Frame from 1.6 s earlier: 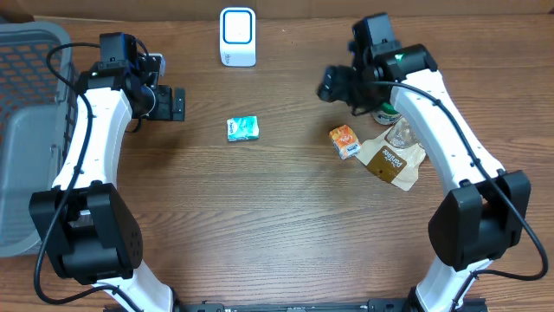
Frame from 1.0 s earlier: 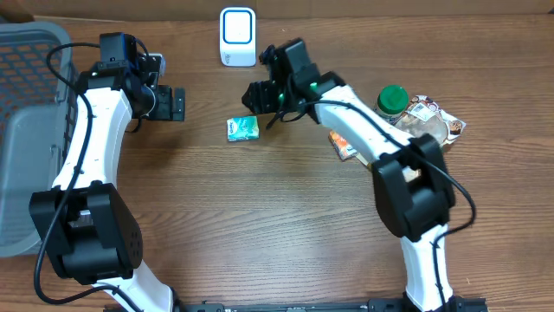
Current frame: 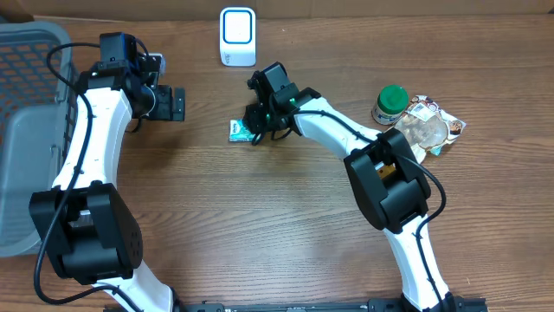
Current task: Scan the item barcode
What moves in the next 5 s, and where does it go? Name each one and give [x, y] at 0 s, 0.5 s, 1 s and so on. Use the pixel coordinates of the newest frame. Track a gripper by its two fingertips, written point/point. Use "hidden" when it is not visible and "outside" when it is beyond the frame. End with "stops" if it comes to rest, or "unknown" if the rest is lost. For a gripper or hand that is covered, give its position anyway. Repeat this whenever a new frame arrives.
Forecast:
teal tissue pack: [245, 130] [256, 139] [265, 146] [265, 146] [266, 146] [261, 148] [254, 151] [268, 130] [292, 105] [300, 116] [309, 127]
robot's right gripper: [249, 125]/[258, 123] [273, 138]/[282, 139] [276, 136]/[288, 136] [279, 139]/[287, 137] [278, 147]/[285, 146] [269, 150]/[280, 150] [269, 154]/[269, 154] [292, 127]/[293, 127] [304, 109]/[304, 109] [305, 120]/[305, 121] [325, 129]/[325, 129]

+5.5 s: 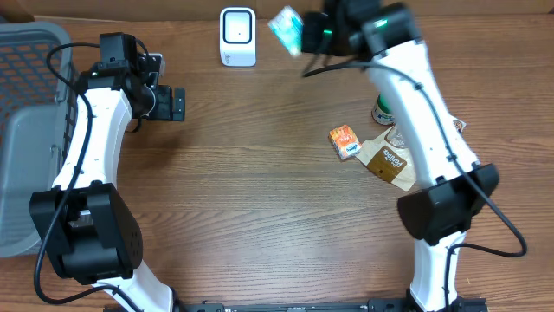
teal tissue pack: [287, 30] hidden hidden hidden hidden hidden hidden [348, 57] [348, 122] [364, 162] [355, 176]
robot's right gripper: [300, 35]/[300, 35] [257, 0]/[257, 0] [255, 20]/[256, 20] [246, 22]/[246, 22] [243, 26]/[243, 26] [247, 21]/[247, 21] [261, 18]/[261, 18] [375, 87]/[375, 87] [360, 129]/[360, 129] [366, 143]/[375, 147] [362, 124]/[389, 133]

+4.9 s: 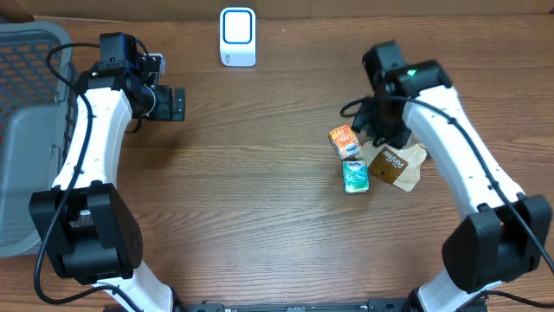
robot's left gripper: [143, 108]/[183, 108] [143, 108]/[183, 108] [143, 108]/[183, 108] [143, 108]/[183, 108] [143, 108]/[183, 108] [143, 108]/[183, 108] [143, 108]/[184, 108] [143, 108]/[184, 108] [151, 101]/[192, 103] [199, 75]/[247, 95] [190, 65]/[243, 87]
robot's right gripper: [361, 133]/[385, 142] [362, 117]/[416, 129] [379, 134]/[435, 145] [401, 96]/[458, 99] [389, 137]/[438, 126] [376, 177]/[418, 165] [375, 184]/[416, 173] stops

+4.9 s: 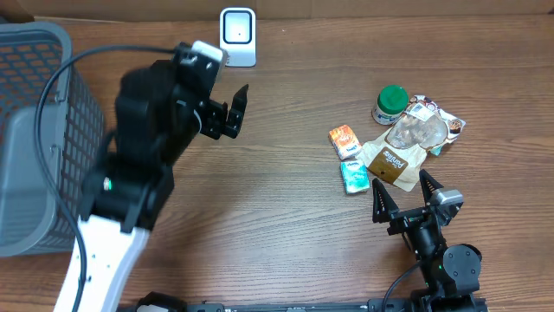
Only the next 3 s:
robot's left gripper: [193, 64]/[244, 87] [168, 118]/[221, 138] [160, 164]/[208, 179] [167, 176]/[212, 191] stops

